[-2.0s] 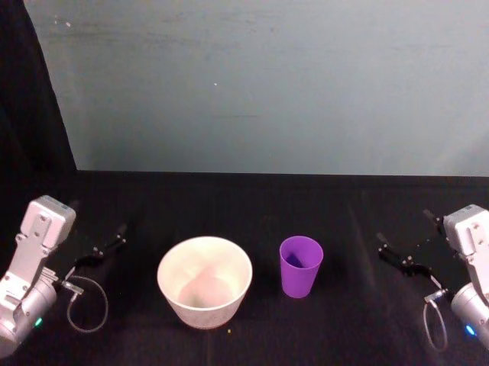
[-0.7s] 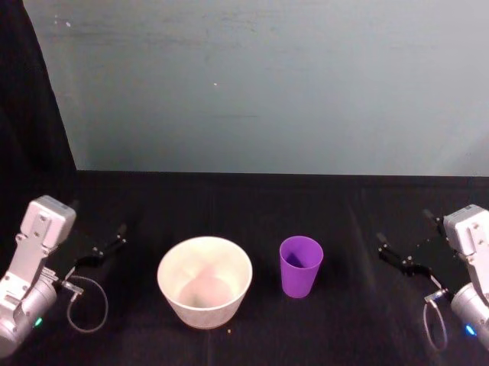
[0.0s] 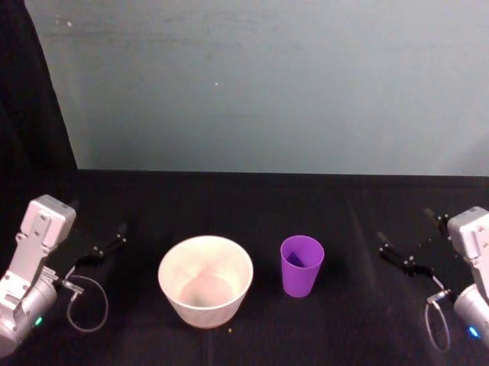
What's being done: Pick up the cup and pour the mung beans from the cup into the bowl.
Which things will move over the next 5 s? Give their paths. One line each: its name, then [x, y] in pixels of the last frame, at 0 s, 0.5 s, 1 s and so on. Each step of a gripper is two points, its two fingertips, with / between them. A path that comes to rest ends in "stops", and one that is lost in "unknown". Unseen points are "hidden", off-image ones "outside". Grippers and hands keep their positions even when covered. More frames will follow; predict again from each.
purple cup: [301, 267] [301, 267] [301, 267] [299, 265] [296, 265] [294, 265] [293, 265] stops
robot's right gripper: [383, 240]/[426, 217] [379, 258]/[422, 234] [336, 280]/[371, 255] [307, 279]/[340, 252] [292, 275]/[325, 248] [285, 278]/[317, 250] [277, 278]/[310, 250] [276, 278]/[308, 250] [274, 274]/[306, 247] [274, 275]/[306, 247] [277, 271]/[302, 250]

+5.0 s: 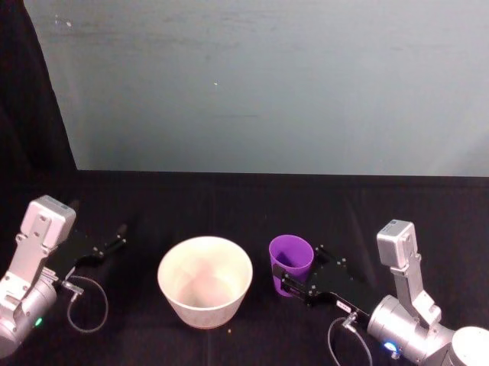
purple cup: [290, 265] [300, 260] [316, 234] [330, 206] [339, 187] stops
robot's right gripper: [277, 271]/[302, 250] [285, 266]/[309, 247] [300, 245]/[326, 226] [315, 210]/[343, 188] [324, 190]/[352, 168] stops

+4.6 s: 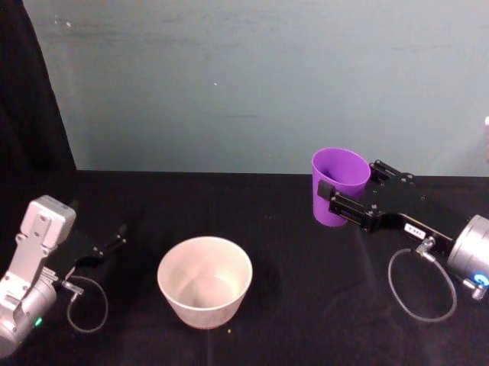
purple cup: [339, 187] [339, 187] [339, 187] [339, 187] [339, 187] [339, 187] [339, 187] [339, 187] [339, 187] [308, 185] [275, 198]
robot's right gripper: [324, 190]/[352, 167] [324, 190]/[352, 167] [324, 190]/[352, 167] [324, 190]/[352, 167] [324, 190]/[352, 167] [324, 190]/[352, 167] [324, 190]/[352, 167] [324, 190]/[352, 167] [324, 190]/[352, 167] [306, 185]/[332, 163] [259, 212]/[282, 183]

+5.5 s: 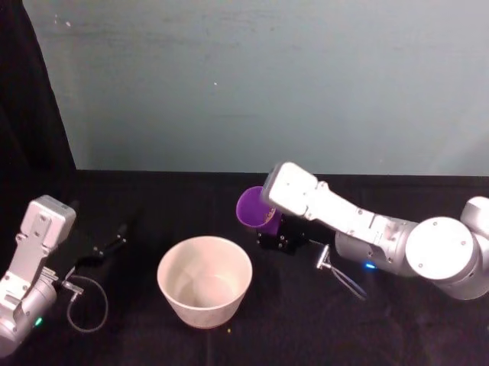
purple cup: [263, 210] [258, 223] [255, 228] [256, 226] [255, 225] [253, 223] [251, 221] [249, 218] [251, 217] [260, 214] [280, 196]
green mung beans: [272, 215] hidden hidden [247, 238] [239, 246] [230, 256] [219, 271] [207, 286] stops
robot's right gripper: [256, 228]/[272, 192] [255, 245]/[262, 206] [253, 251]/[251, 213] [252, 250]/[243, 213] [252, 248]/[240, 213] [252, 248]/[236, 215] [251, 248]/[232, 218] [253, 245]/[229, 220] [252, 243]/[228, 219] [254, 239]/[244, 202] [270, 217]/[284, 175]

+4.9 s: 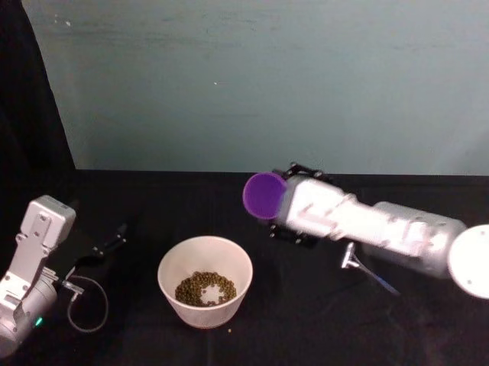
purple cup: [272, 198] [311, 189] [338, 201] [338, 214] [338, 227] [331, 242] [313, 255] [301, 260] [297, 265] stops
robot's right gripper: [265, 224]/[275, 182] [294, 204]/[317, 168] [325, 209]/[350, 183] [324, 208]/[348, 181] [327, 222]/[350, 199] [323, 244]/[345, 223] [302, 259]/[323, 238] [289, 265]/[310, 243] [287, 271]/[308, 249] [286, 274]/[306, 251] [283, 278]/[311, 247]

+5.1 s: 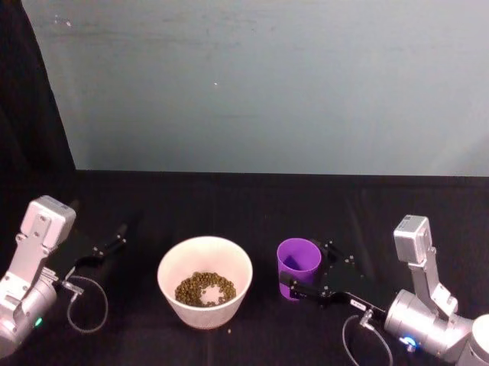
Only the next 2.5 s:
robot's right gripper: [283, 278]/[311, 247] [292, 257]/[325, 225] [361, 228]/[408, 212] [387, 236]/[435, 224] stops

